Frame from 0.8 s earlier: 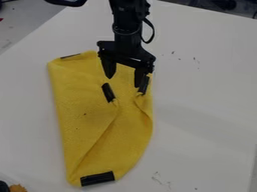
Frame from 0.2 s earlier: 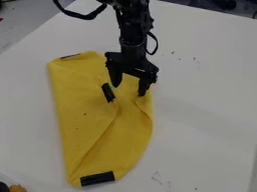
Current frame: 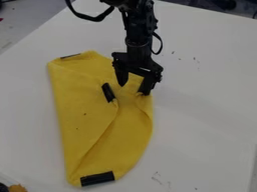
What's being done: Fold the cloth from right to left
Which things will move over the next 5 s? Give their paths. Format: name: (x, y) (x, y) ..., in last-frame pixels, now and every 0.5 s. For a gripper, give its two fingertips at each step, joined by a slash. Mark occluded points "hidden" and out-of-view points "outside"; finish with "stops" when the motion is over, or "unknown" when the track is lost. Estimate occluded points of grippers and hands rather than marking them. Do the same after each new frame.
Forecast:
yellow cloth with black tabs: (100, 115) (103, 112) (108, 112) (109, 112) (109, 113) (110, 113) (110, 113) (110, 113) (106, 113) (103, 117) (101, 118)
black robot gripper: (122, 86)/(146, 95) (132, 83)/(149, 90) (143, 84)/(149, 87) (139, 75)/(156, 85) (138, 74)/(163, 86) (144, 81)/(164, 90) (150, 87)/(161, 92) (152, 89)/(155, 90) (135, 75)/(138, 77) (94, 103)/(98, 104) (84, 113)/(87, 114)

